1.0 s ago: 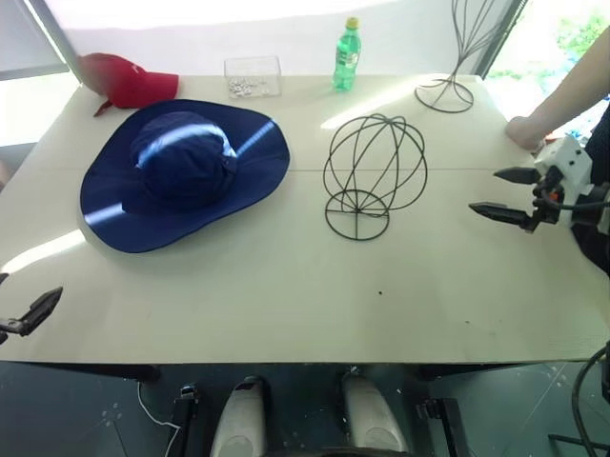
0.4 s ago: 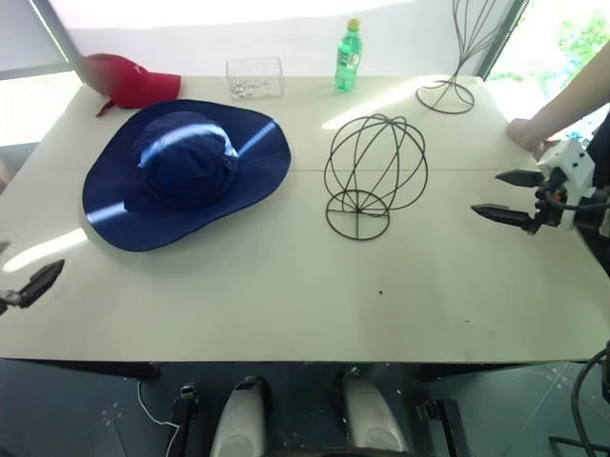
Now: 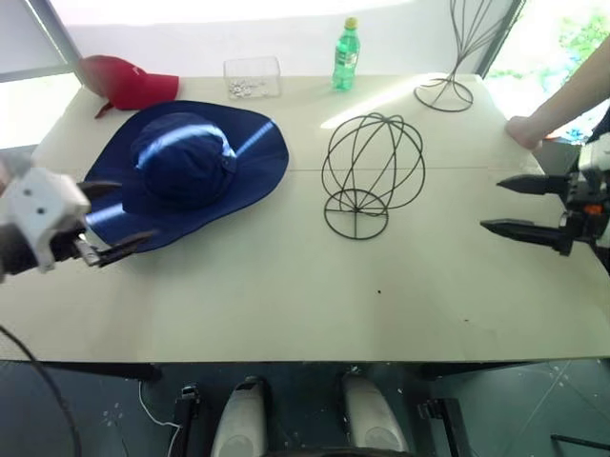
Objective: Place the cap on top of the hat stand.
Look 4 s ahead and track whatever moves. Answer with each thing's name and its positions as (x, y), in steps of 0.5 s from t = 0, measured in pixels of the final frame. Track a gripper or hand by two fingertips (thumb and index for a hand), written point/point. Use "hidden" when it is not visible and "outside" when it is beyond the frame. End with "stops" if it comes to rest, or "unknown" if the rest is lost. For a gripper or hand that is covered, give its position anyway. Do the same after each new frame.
blue wide-brimmed hat: (186, 172) (186, 172) (194, 165) (206, 96) (386, 63) (392, 119) (396, 179) (396, 215) (392, 223)
left gripper: (122, 185)/(157, 232) (197, 203)/(215, 248) (208, 190)/(215, 205) (219, 93)/(223, 101) (341, 21)/(343, 30) (352, 109)/(350, 116) (343, 189)/(341, 194) (331, 217)/(328, 222) (326, 221)/(323, 227)
right gripper: (496, 184)/(479, 223) (482, 208)/(463, 257) (483, 210)/(460, 258) (533, 188)/(498, 232) (585, 187)/(543, 227) (606, 187)/(566, 227) (608, 190)/(566, 233) stops
human hand: (532, 149)/(509, 133) (537, 153)/(513, 136) (543, 157)/(519, 140) (549, 160)/(525, 142) (544, 157)/(520, 140) (544, 158)/(521, 141) (552, 162)/(529, 144) stops

